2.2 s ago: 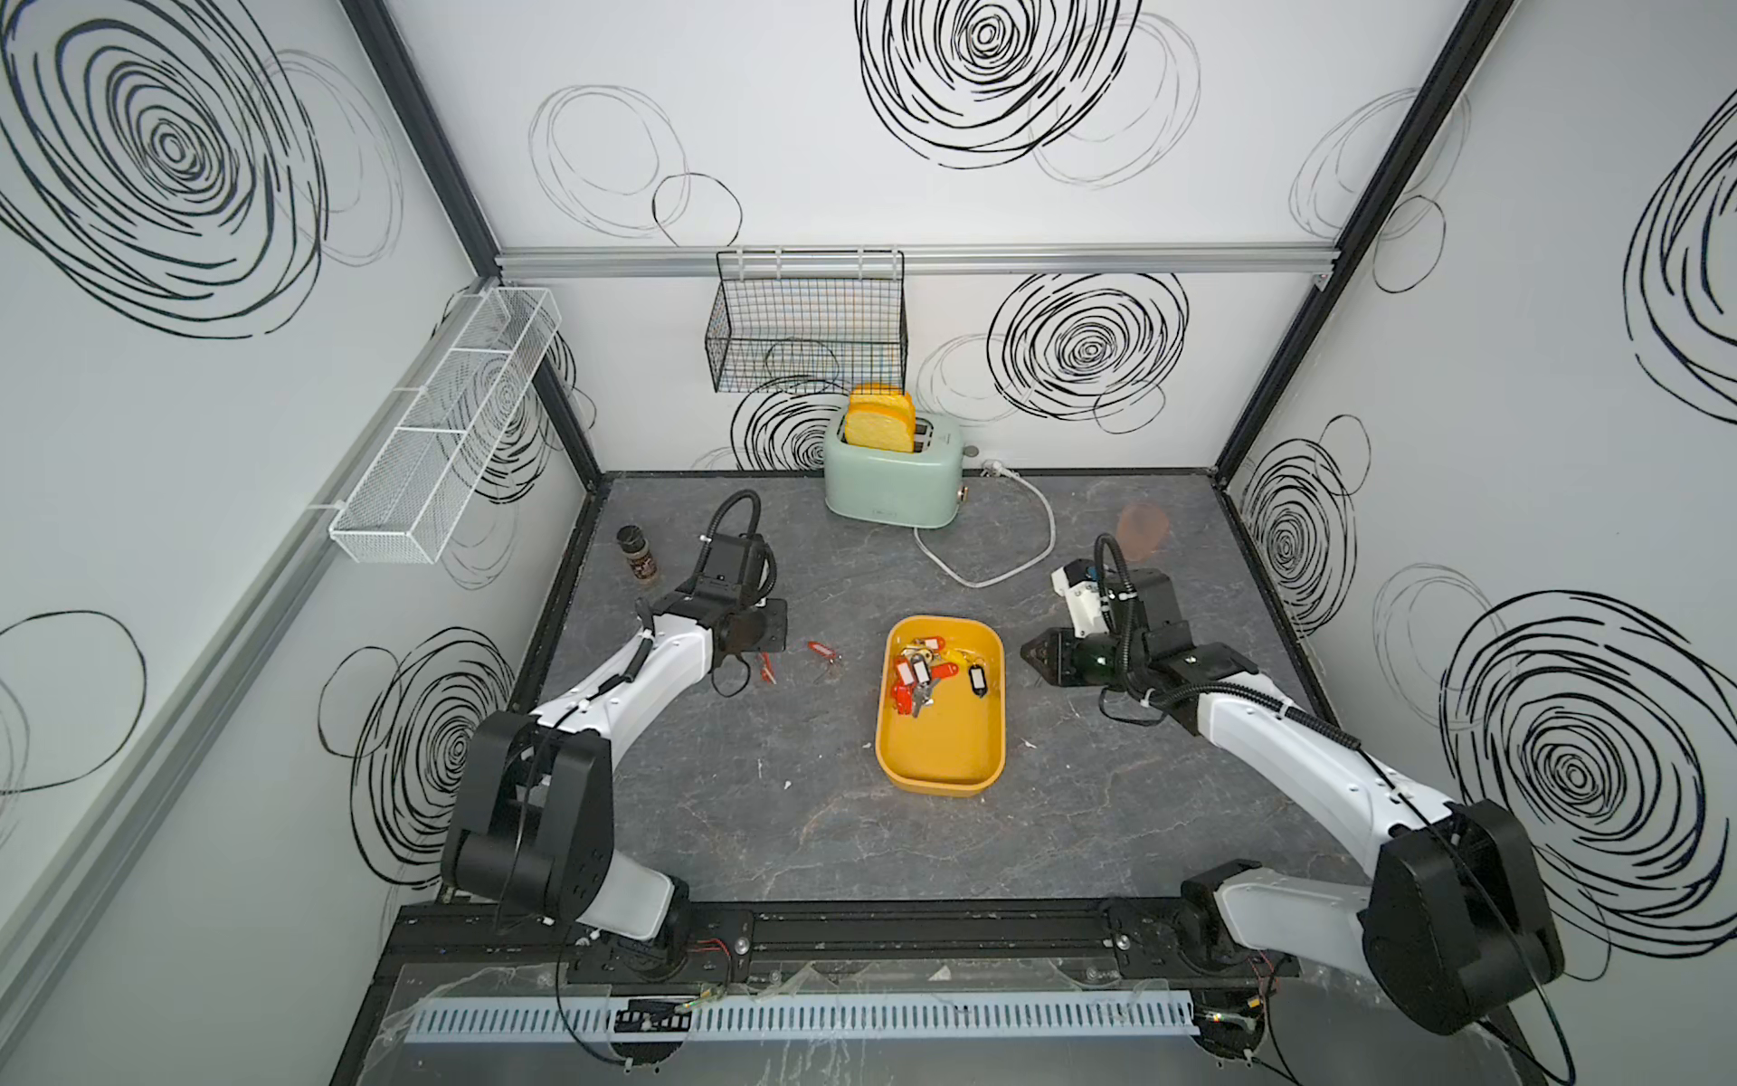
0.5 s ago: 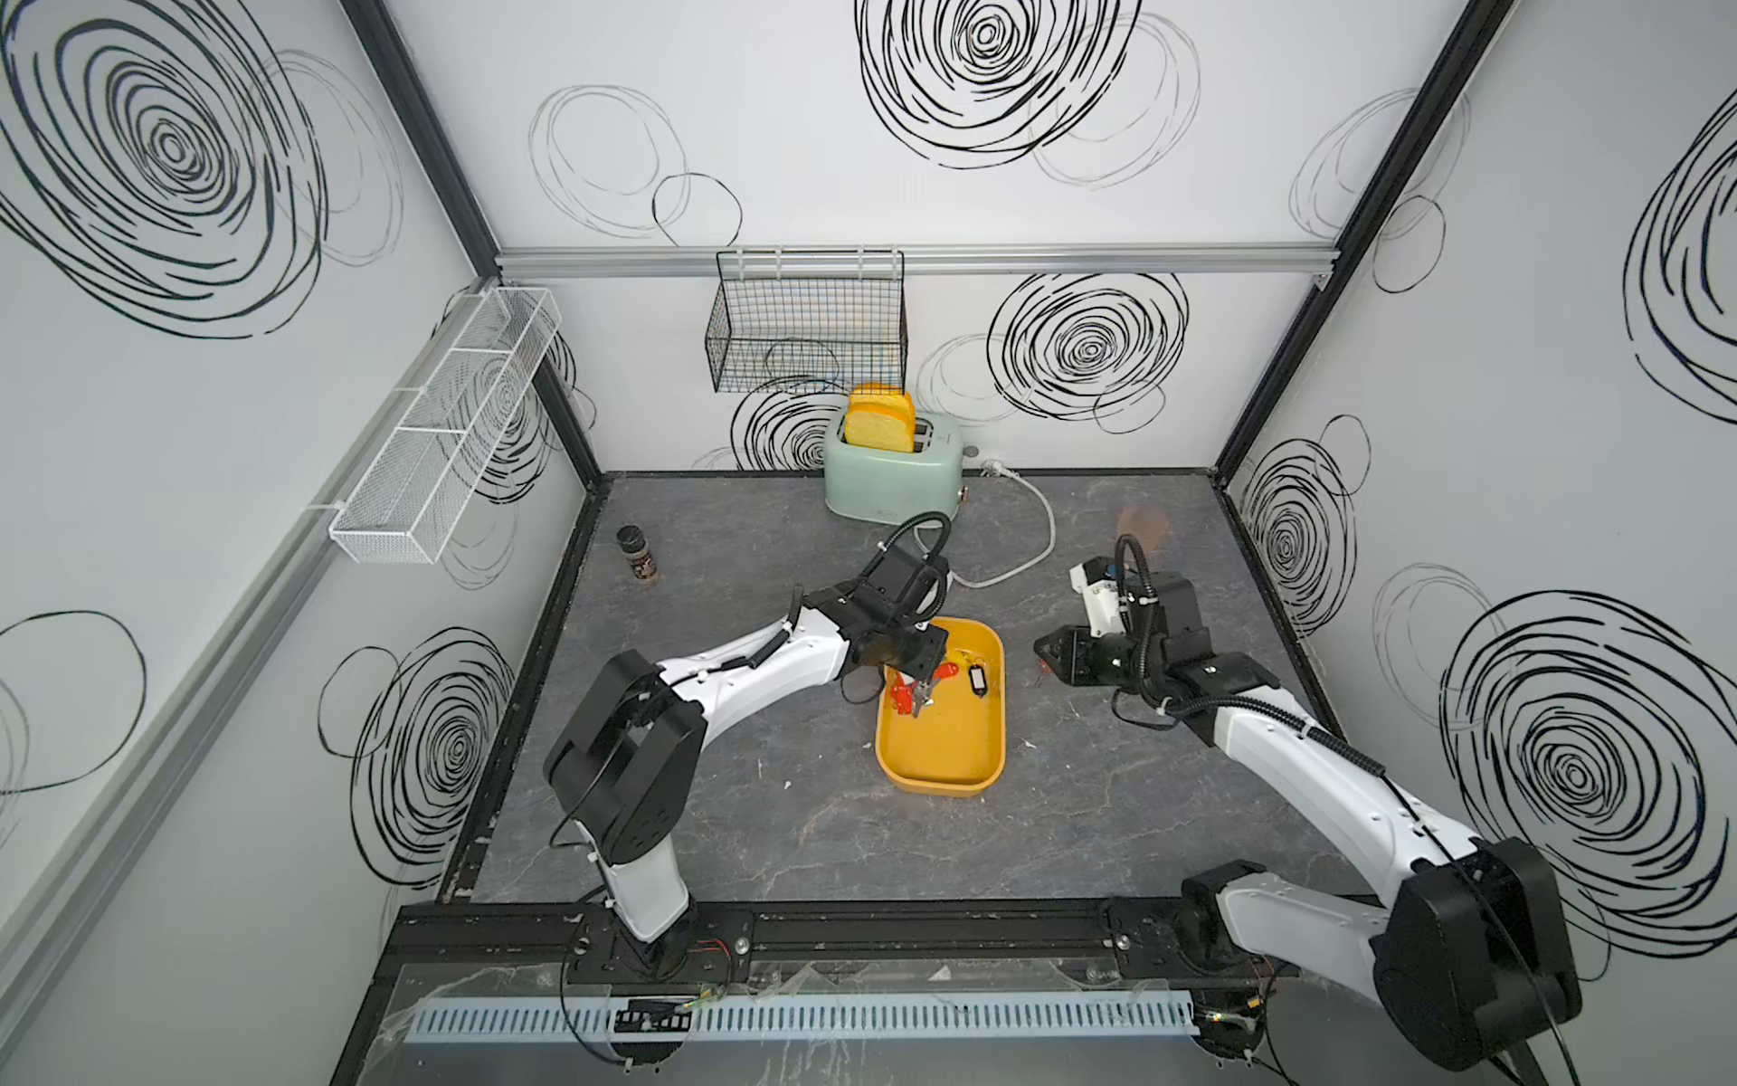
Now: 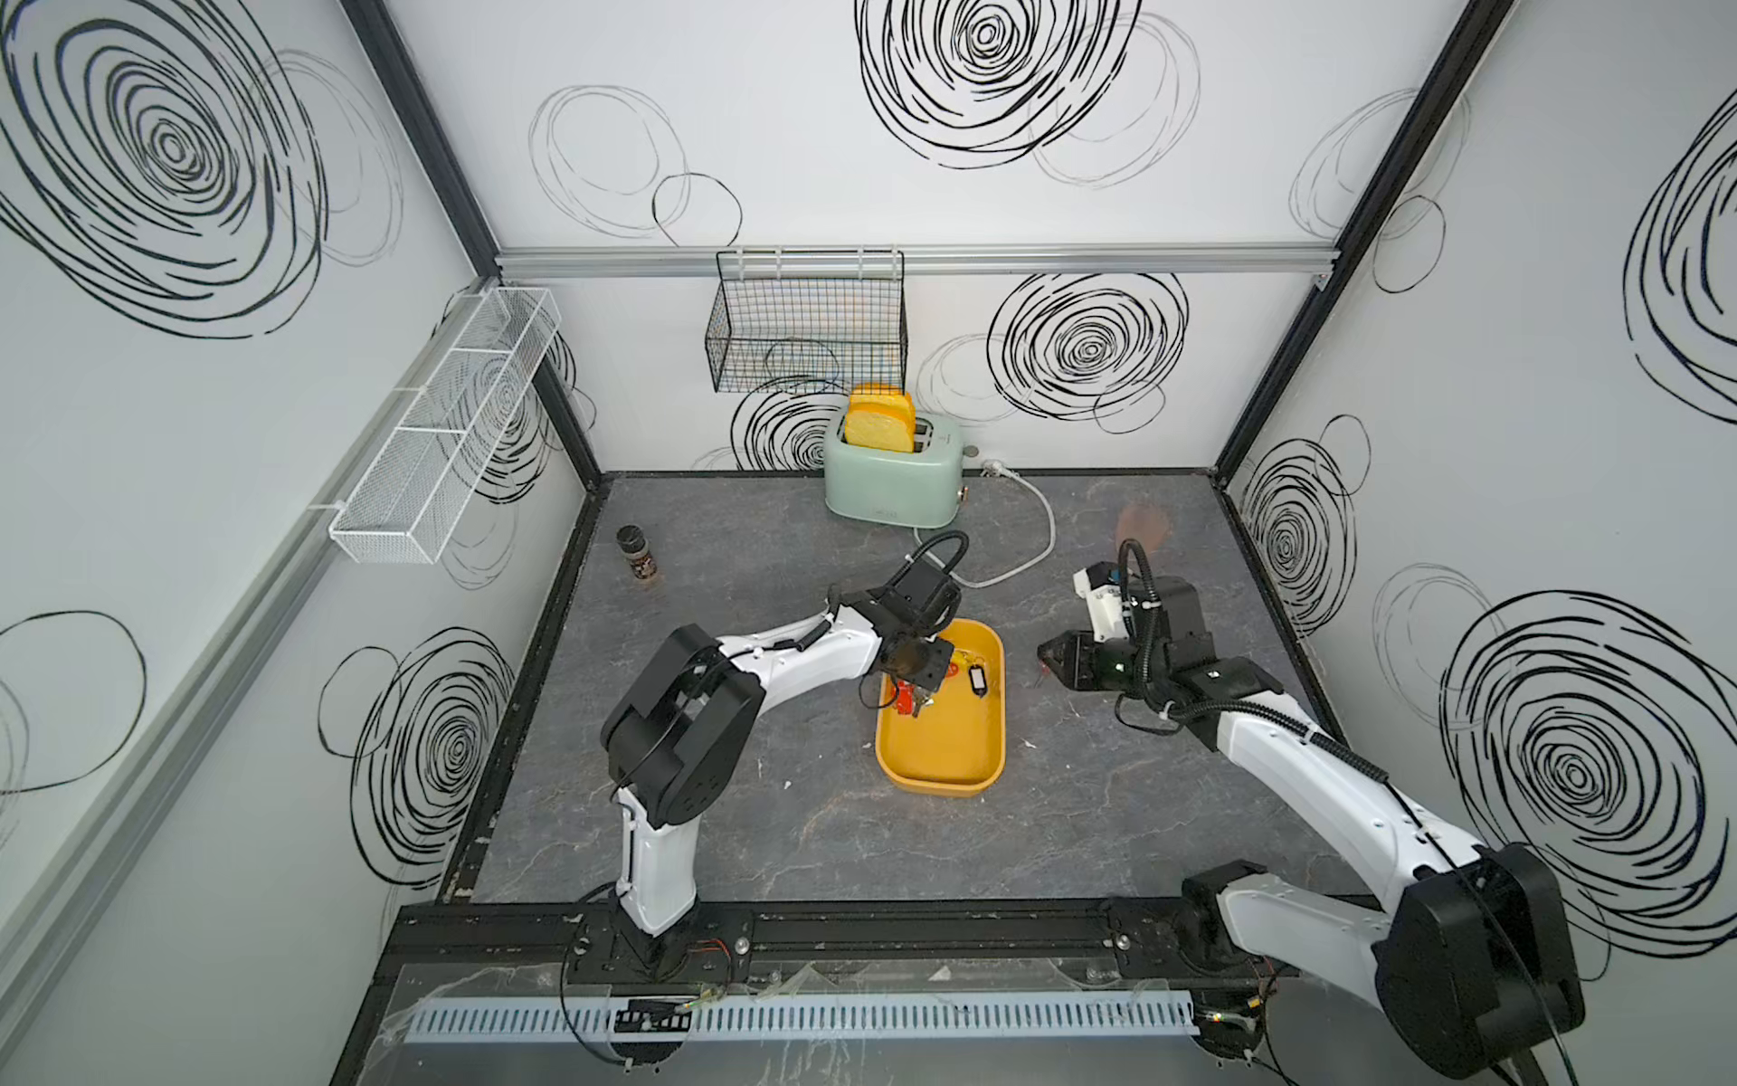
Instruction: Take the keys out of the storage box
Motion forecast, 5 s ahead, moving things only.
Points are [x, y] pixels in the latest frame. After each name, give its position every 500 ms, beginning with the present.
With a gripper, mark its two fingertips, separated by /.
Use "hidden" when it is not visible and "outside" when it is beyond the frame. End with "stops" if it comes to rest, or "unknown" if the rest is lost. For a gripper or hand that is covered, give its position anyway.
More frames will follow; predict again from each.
left gripper: [923, 692]/[939, 679] [923, 690]/[939, 679] [916, 694]/[932, 683] [915, 695]/[929, 686] [917, 691]/[933, 683] [916, 692]/[931, 684] [910, 703]/[922, 696] [915, 700]/[923, 694] [924, 680]/[933, 675] [907, 654]/[915, 649] [840, 654]/[847, 648]

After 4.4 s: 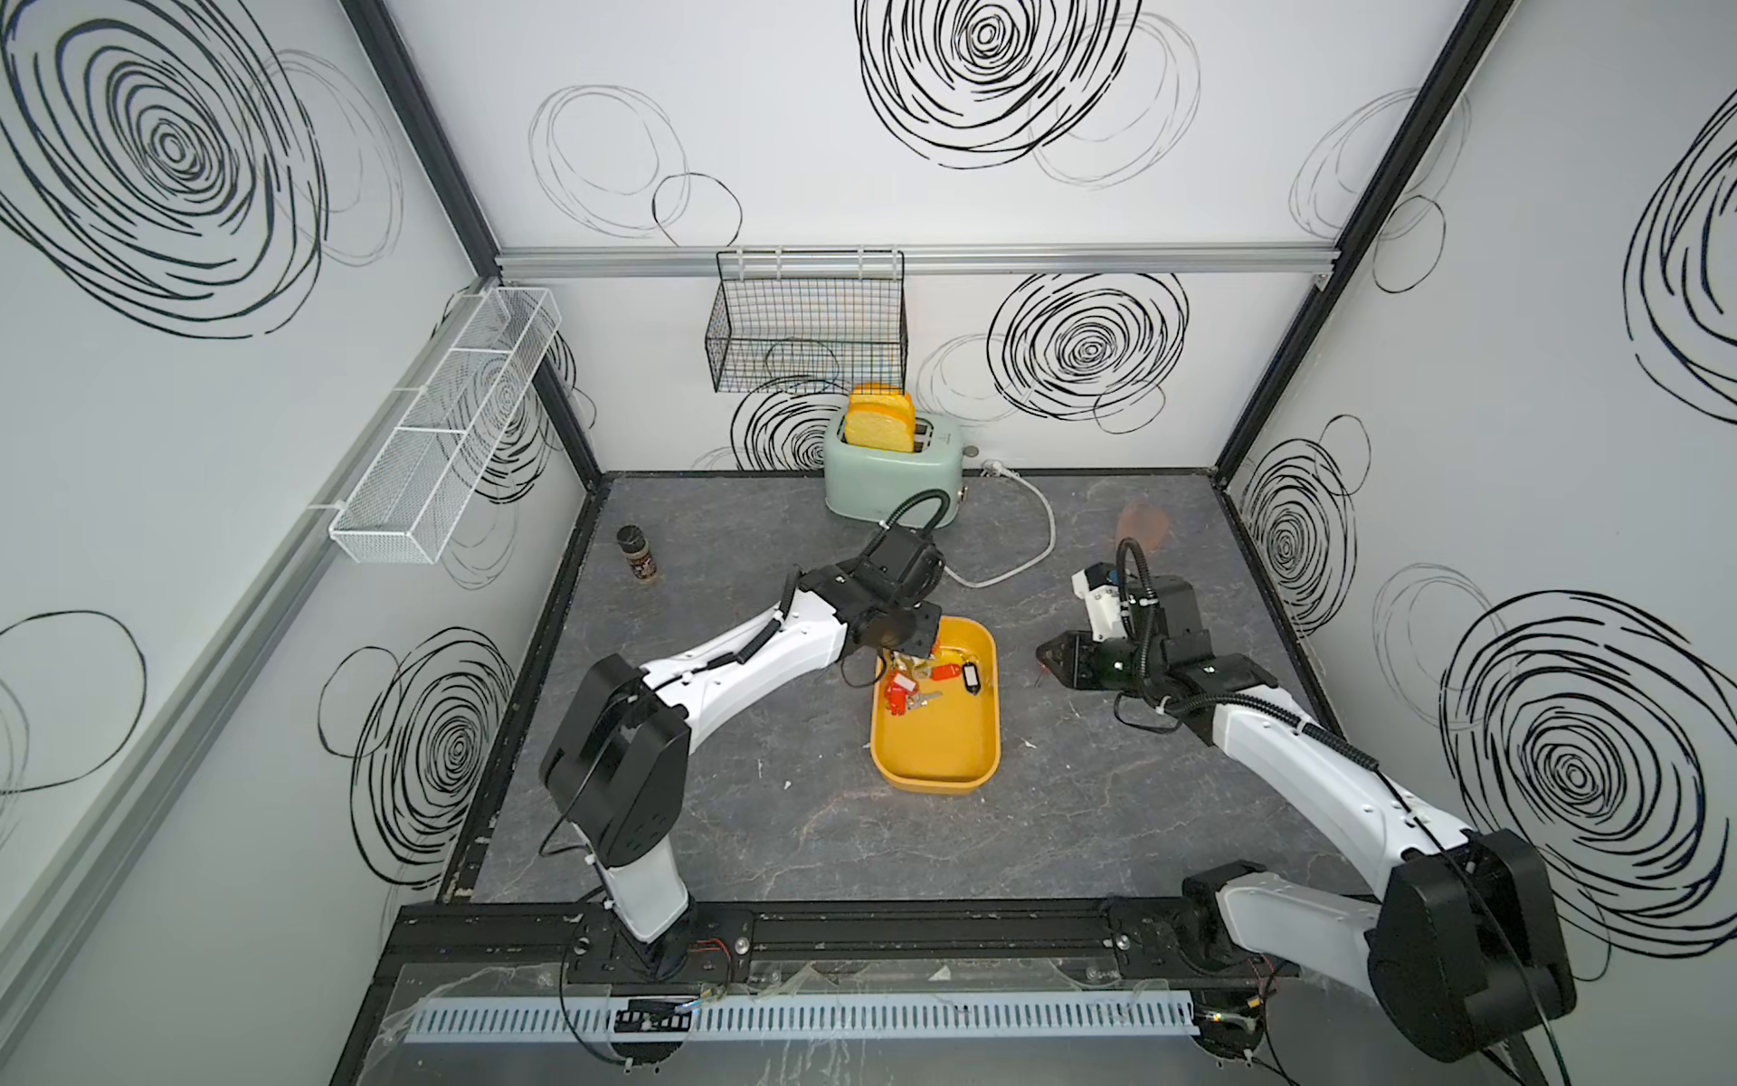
left gripper: [920, 654]/[928, 649] [853, 654]/[860, 648] [786, 654]/[793, 647] [719, 654]/[725, 646] [737, 654]/[742, 643] [755, 654]/[759, 639] [779, 666]/[782, 649] [806, 685]/[809, 666] stops
right gripper: [1037, 657]/[1034, 646] [1035, 658]/[1032, 646] [1033, 659]/[1030, 646] [1031, 660]/[1029, 646] [1023, 653]/[1020, 639] [1016, 646]/[1011, 633] [989, 652]/[982, 637] [949, 667]/[942, 649] [931, 674]/[923, 658] stops

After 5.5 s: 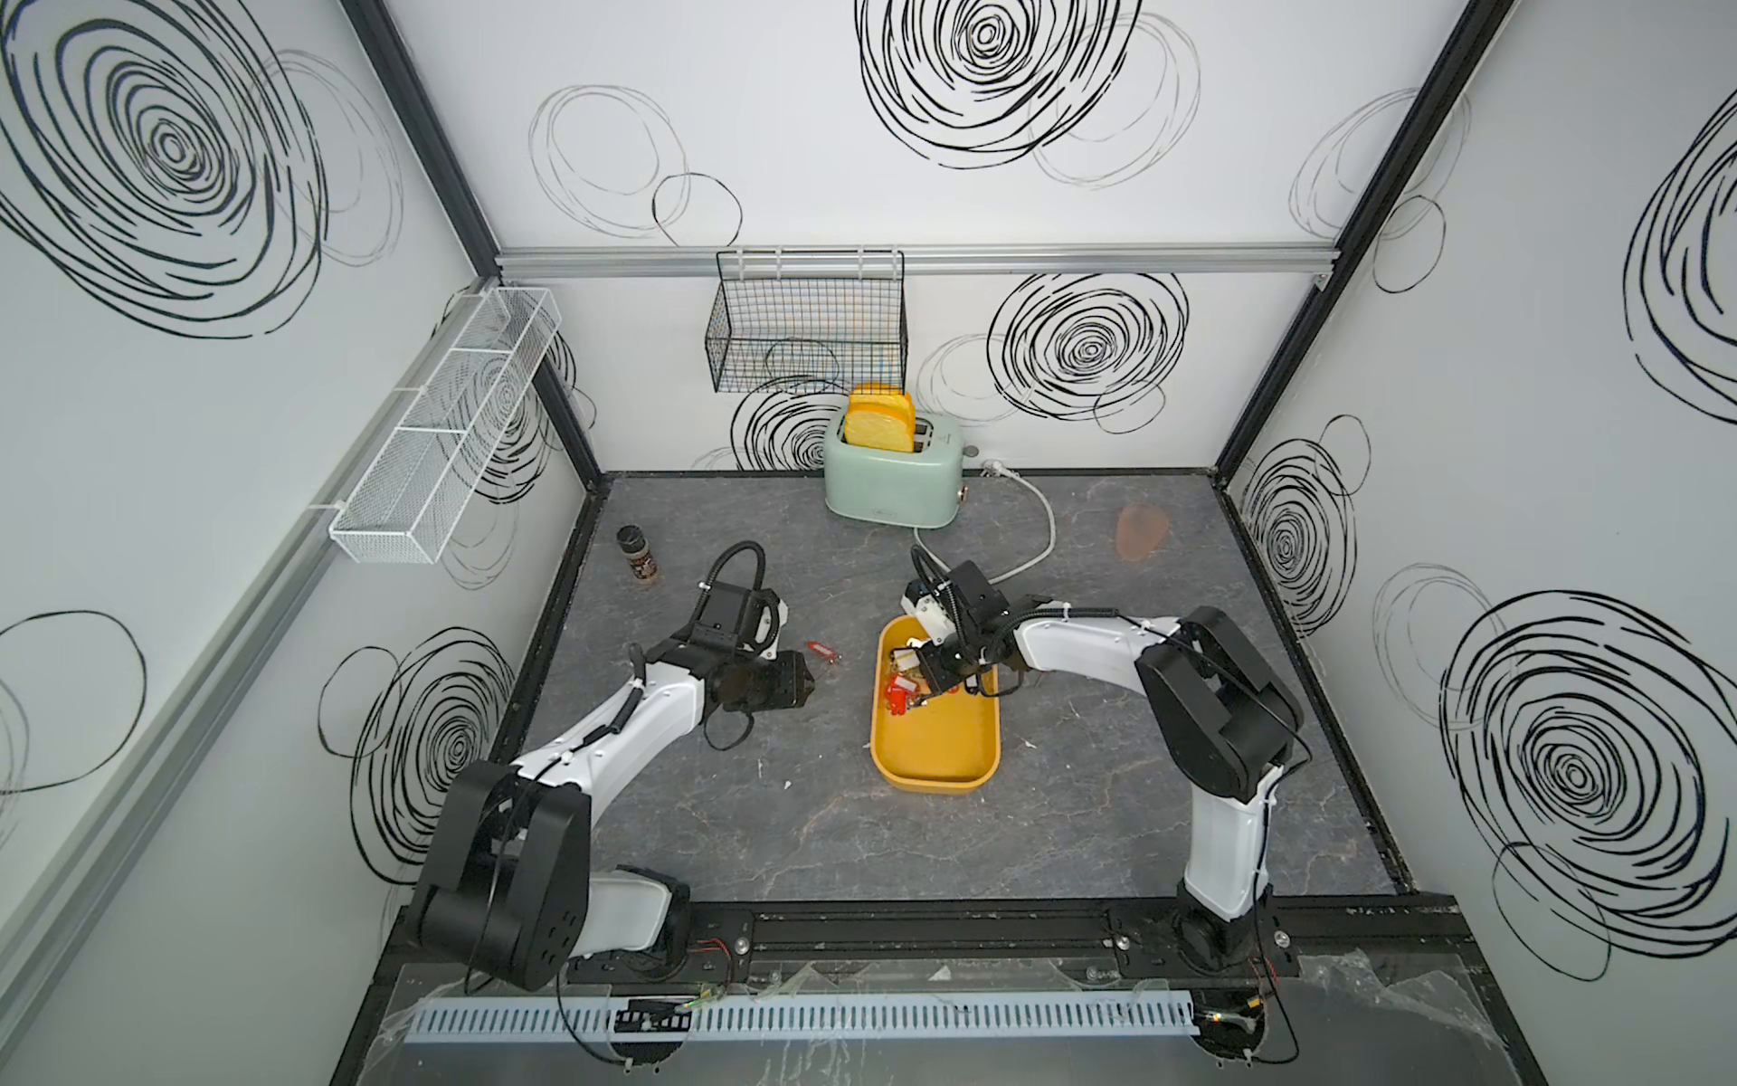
key with red tag: hidden [936, 662] [1018, 627] [1043, 684] hidden [1056, 709] stops
left gripper: [812, 692]/[814, 676] [825, 692]/[828, 673] [868, 684]/[874, 665] [882, 686]/[887, 667] [885, 687]/[890, 668] [885, 687]/[890, 668] [900, 691]/[908, 672] [919, 697]/[929, 678] [923, 706]/[935, 688] [923, 716]/[938, 699] [923, 721]/[939, 705]
right gripper: [931, 684]/[925, 676] [939, 652]/[934, 643] [1023, 616]/[1020, 608] [1050, 675]/[1050, 667] [1059, 711]/[1056, 703] [1054, 720]/[1051, 708] [1051, 710]/[1048, 697] [1048, 695]/[1046, 682] stops

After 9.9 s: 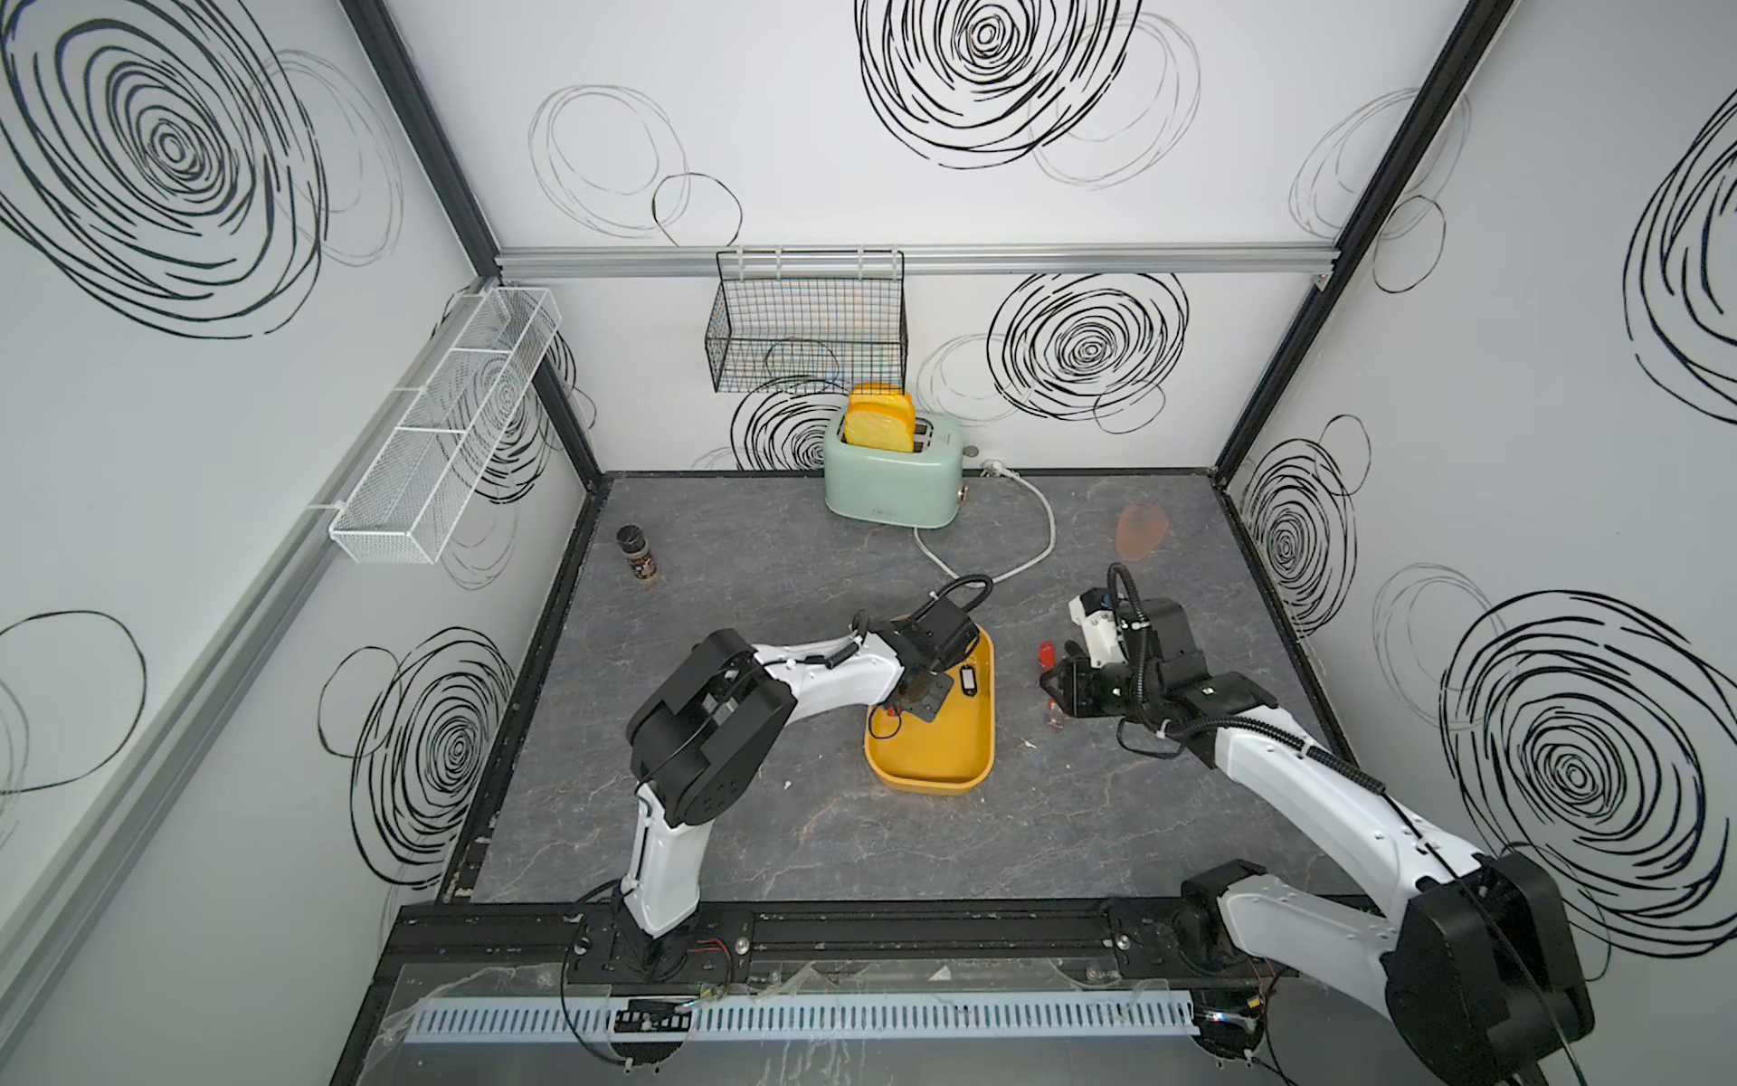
key with yellow tag: hidden hidden hidden hidden hidden hidden [893, 679] [790, 681] hidden hidden hidden
left gripper: [920, 717]/[936, 703] [923, 706]/[939, 692] [916, 722]/[932, 706] [910, 725]/[927, 711] [911, 721]/[923, 711] [917, 703]/[925, 695] [890, 668]/[898, 660] [812, 698]/[820, 690] [812, 723]/[820, 715] [816, 728]/[824, 713] [841, 736]/[849, 717]

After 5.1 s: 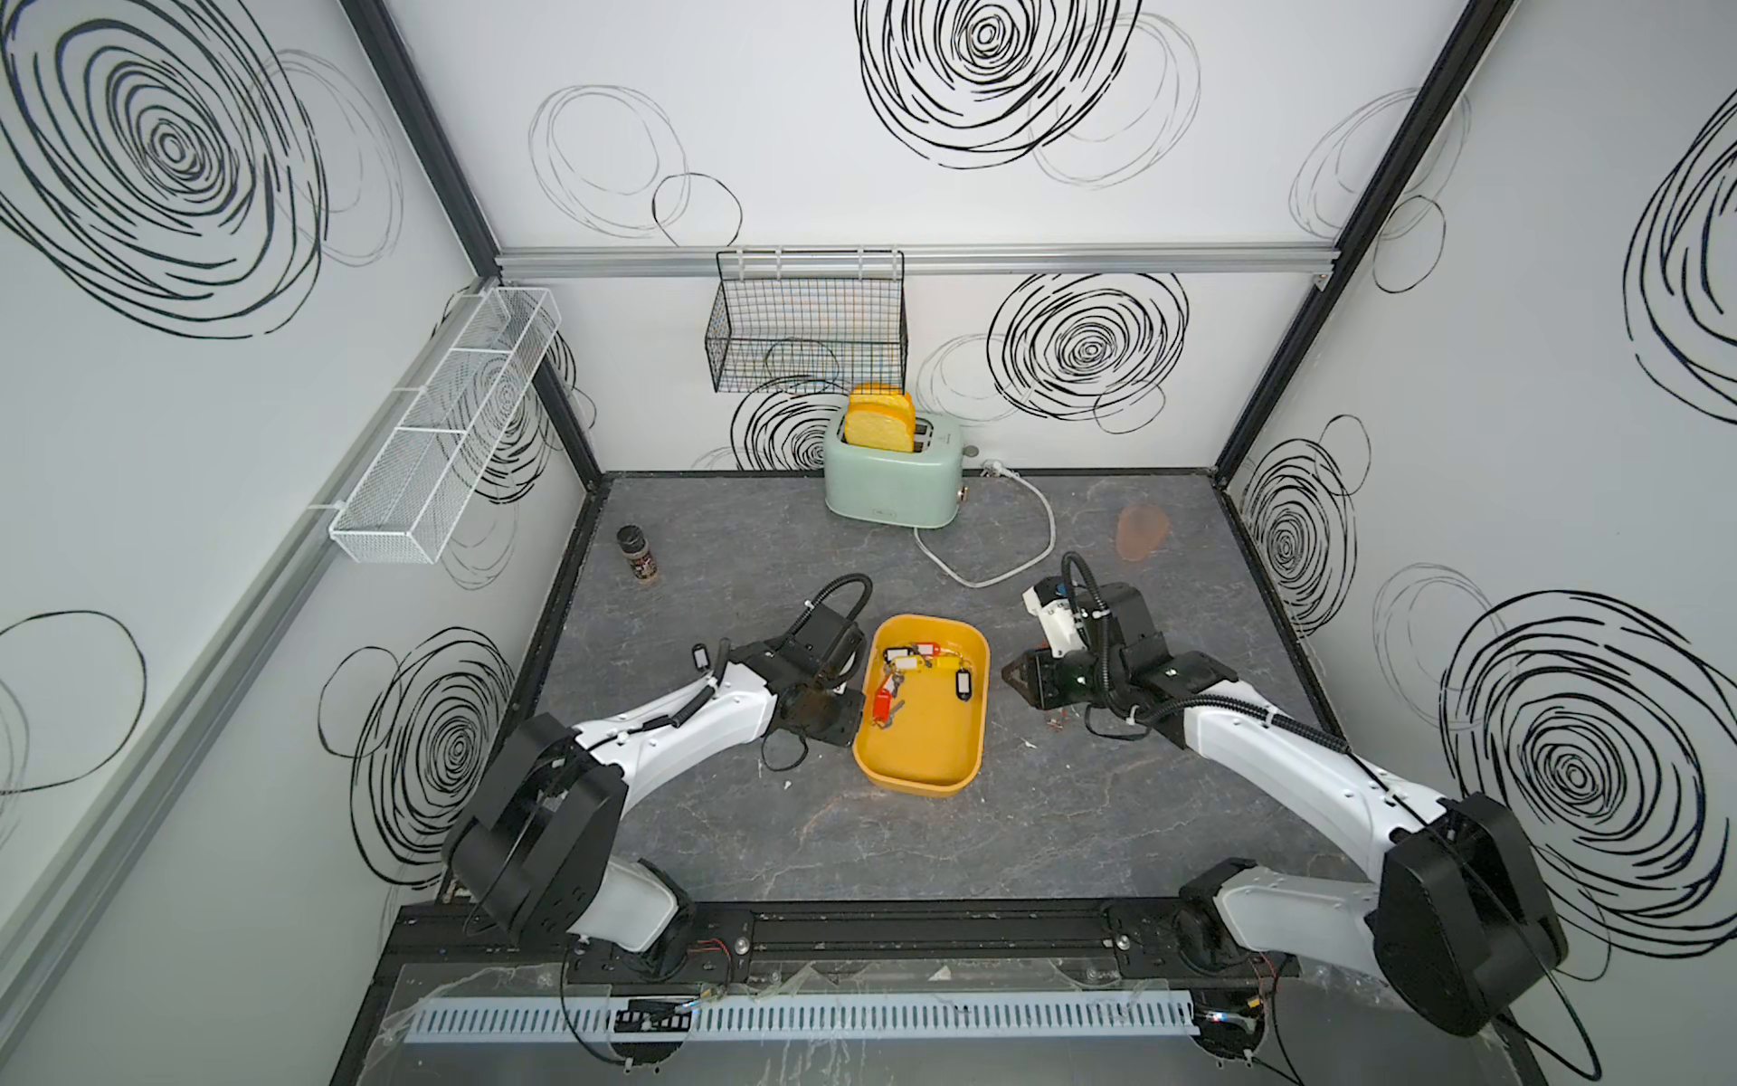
key with black tag: [904, 660] [907, 660] [907, 660] hidden hidden hidden hidden hidden [956, 647] [1075, 652] [1083, 660]
right gripper: [1010, 684]/[1004, 671] [956, 706]/[949, 690] [922, 720]/[914, 704] [908, 720]/[900, 703] [897, 681]/[889, 665] [896, 676]/[887, 660] [895, 674]/[889, 663] [904, 664]/[899, 656] [954, 644]/[949, 636] [1082, 657]/[1082, 649] [1105, 700]/[1107, 684]

